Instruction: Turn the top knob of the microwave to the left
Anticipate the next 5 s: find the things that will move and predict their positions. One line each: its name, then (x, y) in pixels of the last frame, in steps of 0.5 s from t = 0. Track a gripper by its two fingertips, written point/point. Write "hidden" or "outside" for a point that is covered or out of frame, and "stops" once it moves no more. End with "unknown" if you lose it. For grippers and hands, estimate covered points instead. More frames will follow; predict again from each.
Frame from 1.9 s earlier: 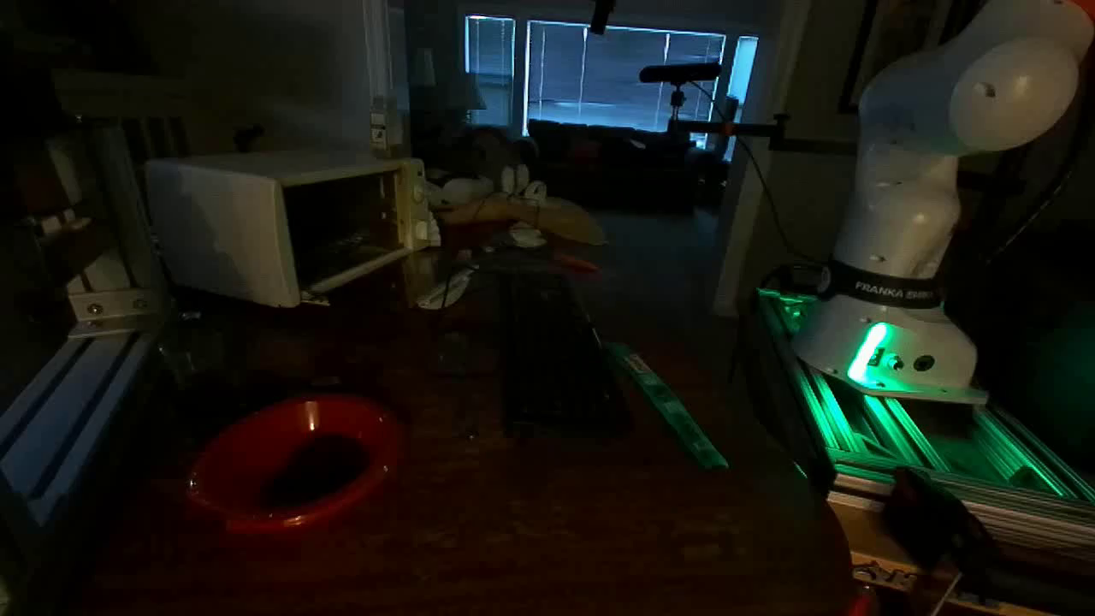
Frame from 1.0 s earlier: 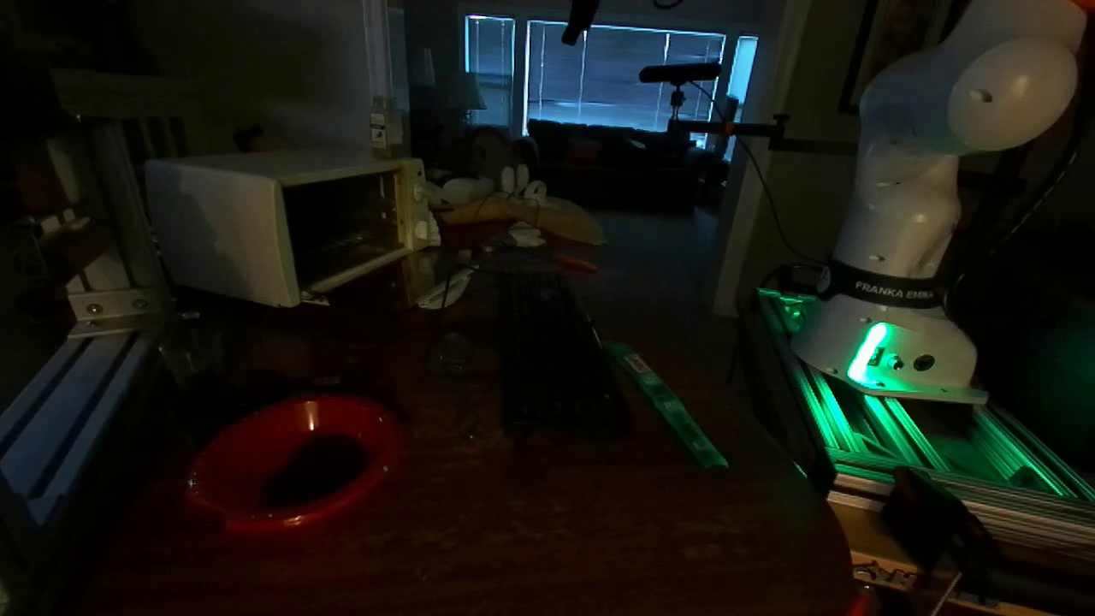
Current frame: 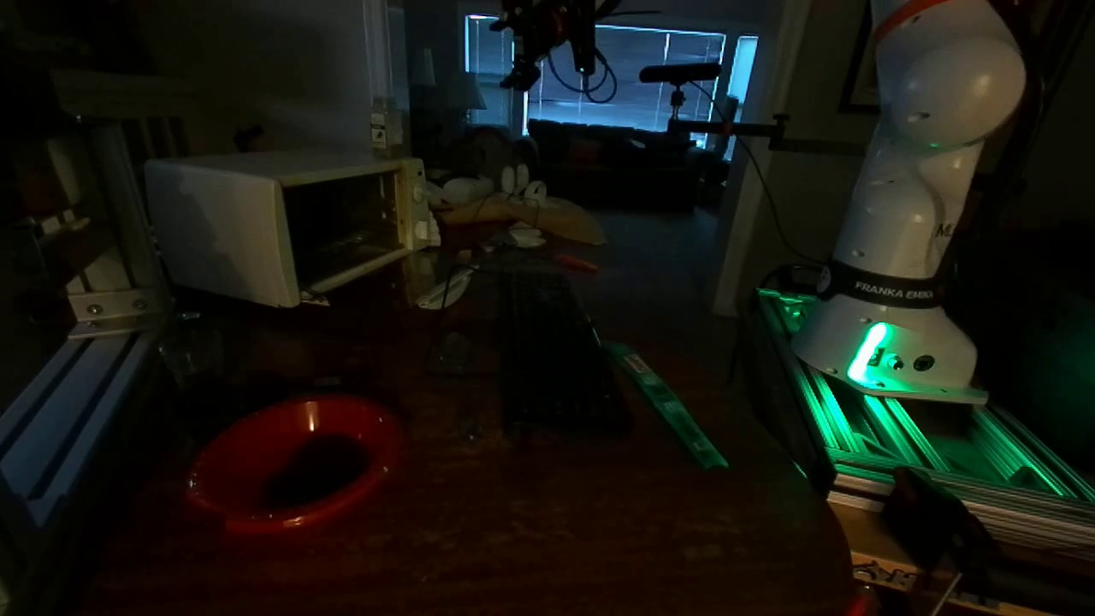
gripper: (505, 88)/(495, 35) (490, 117)/(477, 70) (488, 122)/(474, 76) (480, 158)/(464, 114) (469, 191)/(453, 150) (462, 197)/(450, 154) (458, 199)/(447, 157) (447, 210)/(436, 166) (434, 199)/(429, 164) stops

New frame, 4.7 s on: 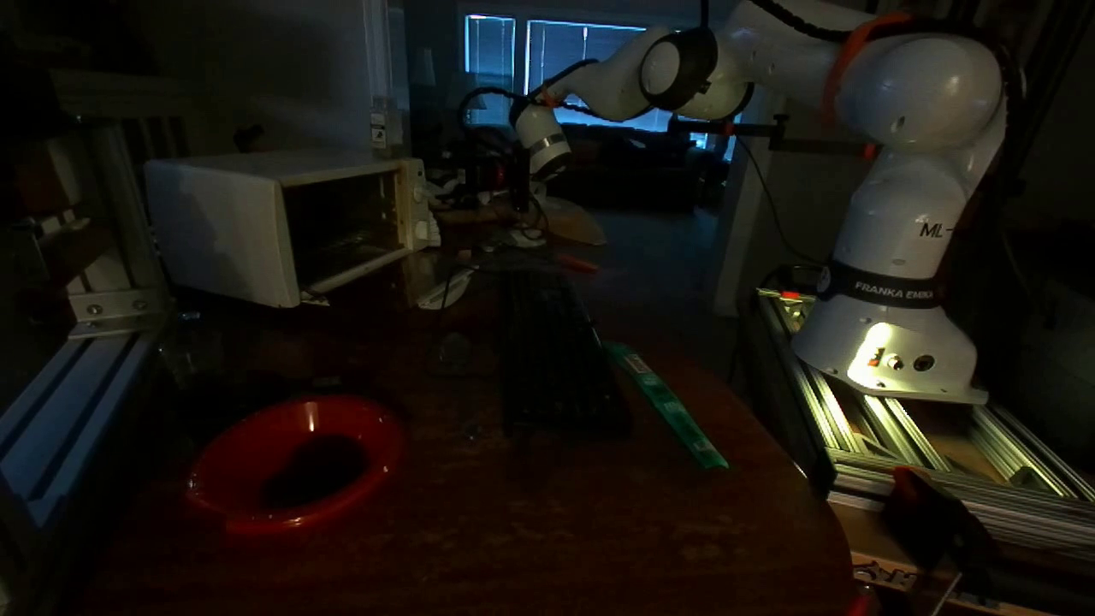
gripper: (440, 201)/(437, 167) (437, 203)/(435, 170) (434, 201)/(433, 174) (433, 199)/(433, 177) (433, 199)/(433, 179) (432, 199)/(432, 181) (431, 198)/(431, 186) (429, 197)/(429, 187) (425, 197)/(425, 188) stops

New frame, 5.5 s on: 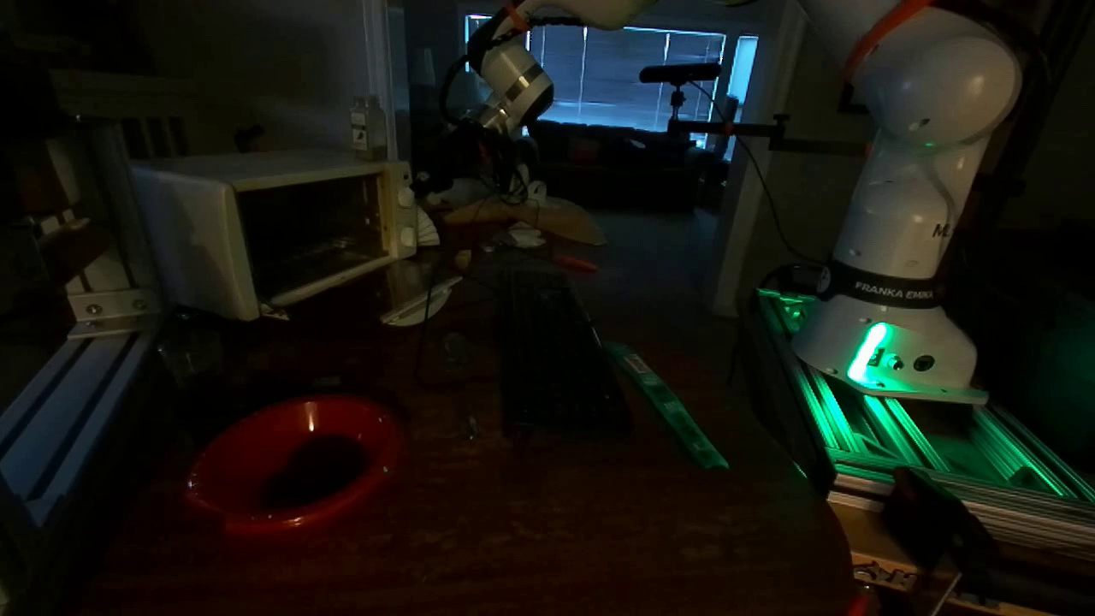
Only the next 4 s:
gripper: (417, 199)/(416, 195) (417, 201)/(416, 197) (418, 198)/(417, 195) (404, 176)/(405, 172) (440, 161)/(438, 144) (490, 143)/(482, 124) (514, 137)/(499, 125) (492, 122)/(472, 119) (484, 114)/(464, 116)

